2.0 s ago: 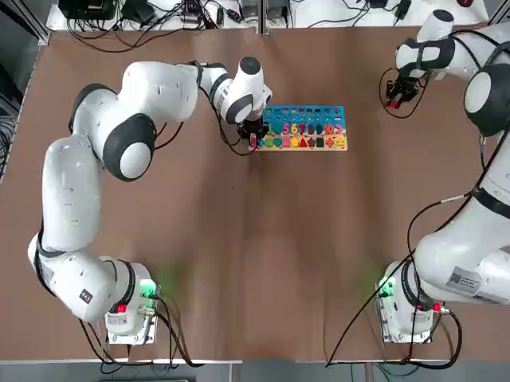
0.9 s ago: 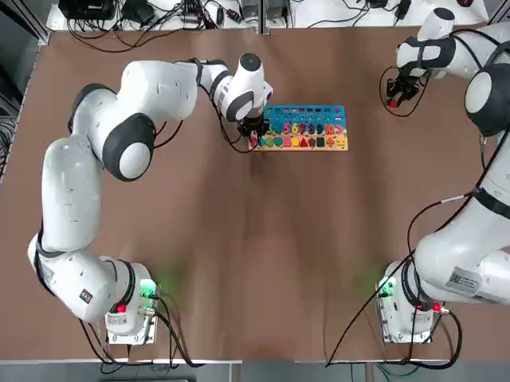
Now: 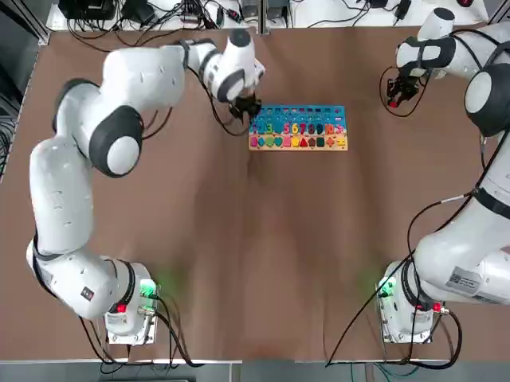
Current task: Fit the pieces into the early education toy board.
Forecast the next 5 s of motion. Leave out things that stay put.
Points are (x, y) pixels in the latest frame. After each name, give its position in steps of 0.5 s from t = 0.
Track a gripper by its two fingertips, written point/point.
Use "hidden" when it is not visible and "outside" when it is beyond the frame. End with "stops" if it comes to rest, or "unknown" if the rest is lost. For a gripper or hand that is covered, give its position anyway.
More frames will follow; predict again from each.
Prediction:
red minus sign piece: (393, 104) (393, 104) (393, 104) (378, 96) (365, 94) (354, 101) (343, 108) (342, 113) (341, 117) stops
left gripper: (241, 122)/(252, 122) (208, 100)/(218, 100) (180, 95)/(189, 95) (166, 99)/(175, 99) (157, 102)/(166, 102) (155, 104)/(164, 104) stops
right gripper: (388, 103)/(398, 106) (388, 103)/(398, 106) (389, 103)/(398, 106) (374, 95)/(383, 97) (361, 93)/(369, 95) (350, 100)/(359, 102) (339, 107)/(348, 109) (338, 111)/(347, 113) (337, 116)/(346, 118) stops

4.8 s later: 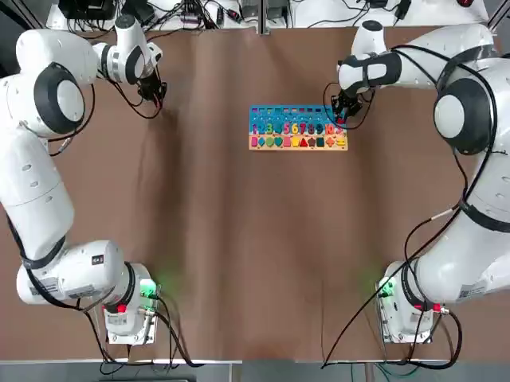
pink number 1 piece: (159, 103) (159, 103) (175, 98) (191, 94) (222, 108) (245, 121) (251, 125) (256, 127) stops
left gripper: (156, 105)/(162, 105) (156, 105)/(162, 105) (172, 100)/(177, 100) (188, 95)/(193, 94) (219, 109)/(224, 108) (243, 122)/(248, 121) (249, 125)/(254, 125) (253, 127)/(258, 127) stops

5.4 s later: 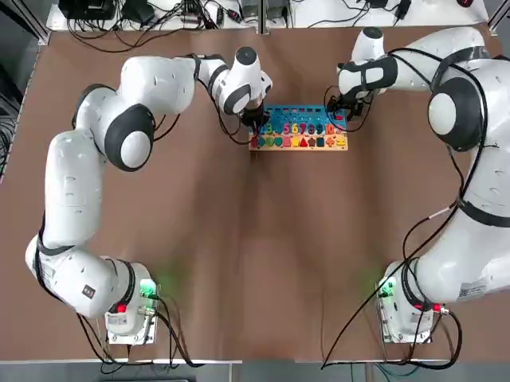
right gripper: (331, 116)/(348, 120) (331, 116)/(348, 120) (331, 116)/(348, 120) (331, 113)/(350, 117) (332, 109)/(352, 112) (342, 97)/(362, 100) (352, 82)/(373, 86) (370, 57)/(393, 63) (391, 26)/(414, 31) (407, 2)/(430, 8) outside

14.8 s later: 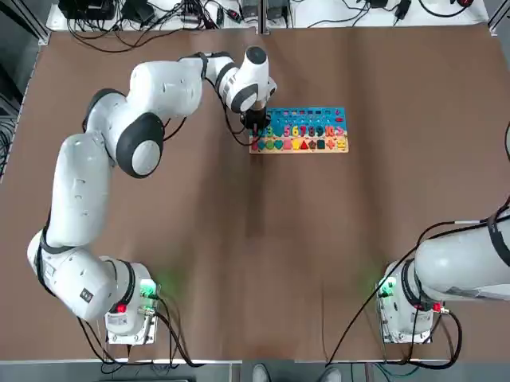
left gripper: (253, 131)/(260, 131) (253, 133)/(261, 133) (254, 135)/(262, 135) (254, 136)/(263, 136) (254, 136)/(263, 136) (254, 137)/(263, 137) (239, 109)/(254, 109) (221, 73)/(242, 73) (202, 40)/(227, 39) outside outside

